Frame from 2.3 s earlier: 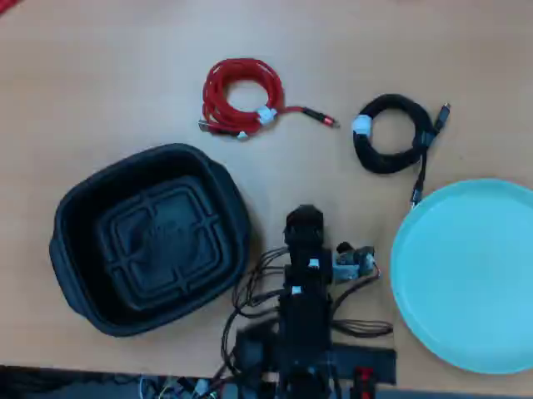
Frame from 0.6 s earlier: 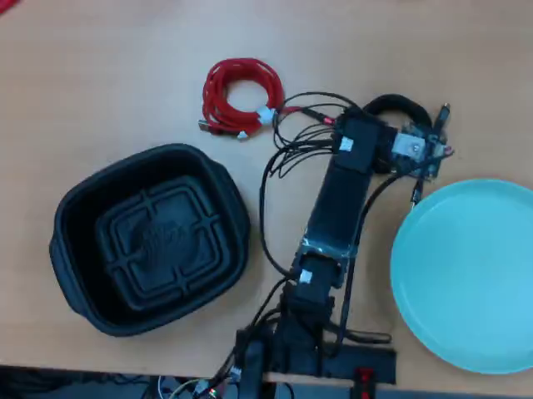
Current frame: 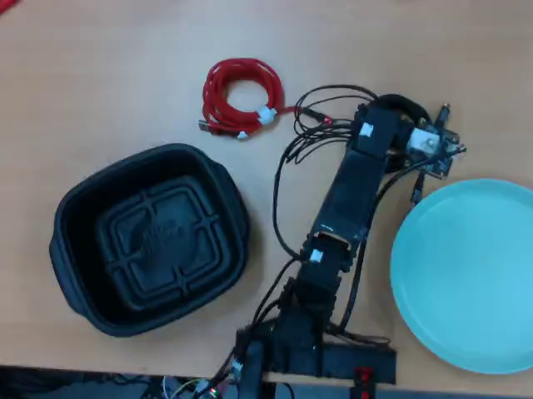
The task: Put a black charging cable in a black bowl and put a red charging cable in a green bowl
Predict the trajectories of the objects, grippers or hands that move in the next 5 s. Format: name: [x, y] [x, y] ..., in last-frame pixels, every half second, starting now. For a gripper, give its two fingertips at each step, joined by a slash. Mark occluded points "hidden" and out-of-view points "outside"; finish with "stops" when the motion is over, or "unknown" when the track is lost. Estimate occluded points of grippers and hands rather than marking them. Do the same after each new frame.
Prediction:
black coiled charging cable: [397, 136] [397, 136] [397, 136] [392, 136] [387, 136] [375, 133] [353, 128] [344, 126] stops
black robot gripper: [365, 130]/[386, 137] [372, 124]/[397, 134] [362, 127]/[388, 136] [365, 125]/[384, 131] [367, 123]/[380, 127] [362, 121]/[373, 124] [346, 119]/[361, 122] [339, 119]/[359, 123] [339, 120]/[363, 126] [316, 120]/[343, 124] [308, 121]/[331, 123]

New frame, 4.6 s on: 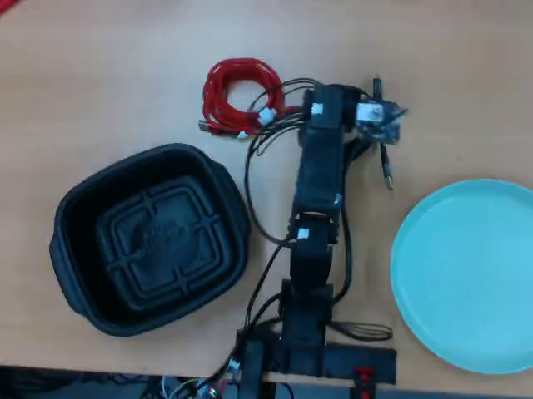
black coiled charging cable: [344, 126] [344, 126] [344, 122] [344, 115] [277, 119] [208, 142] [183, 180] [178, 187] [175, 191] stops
black robot gripper: [310, 120]/[338, 123] [308, 121]/[329, 123] [308, 121]/[323, 123] [312, 121]/[322, 122] [256, 149]/[265, 147] [205, 184]/[213, 179] [183, 219]/[191, 211] [177, 231]/[186, 218] [184, 210]/[196, 196] [208, 149]/[223, 141] [216, 135]/[235, 126]

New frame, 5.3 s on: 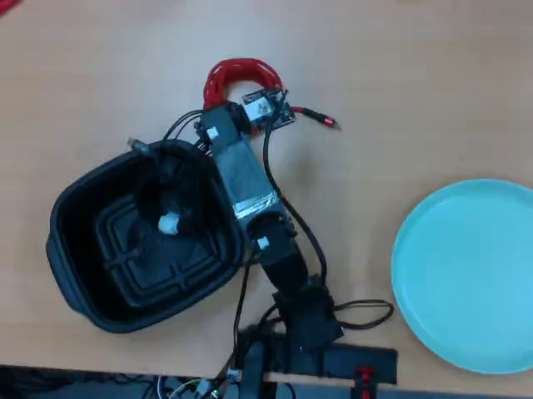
red coiled charging cable: [247, 99] [249, 98] [249, 97] [246, 100] [250, 105] [315, 103] [400, 159] [447, 221] [458, 244] [455, 244] [457, 248]
black robot gripper: [219, 131]/[240, 121] [220, 129]/[241, 119] [219, 121]/[241, 112] [225, 116]/[238, 110] [232, 112]/[241, 109] [293, 117]/[303, 117] [386, 159]/[394, 165] [441, 210]/[446, 219] [456, 236]/[461, 246] [455, 236]/[459, 246] [457, 239]/[461, 250]

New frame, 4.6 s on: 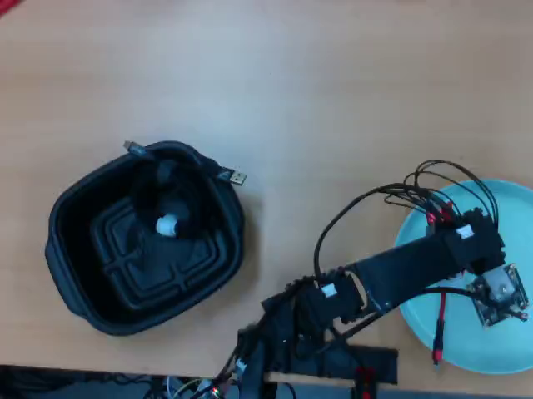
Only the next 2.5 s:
red coiled charging cable: [455, 244] [457, 249] [460, 254] [476, 269] [495, 282] [505, 287]
black robot gripper: [455, 236]/[459, 246] [458, 240]/[462, 251] [461, 244]/[465, 256] [463, 241]/[469, 258] [434, 234]/[442, 250] [395, 229]/[403, 239]

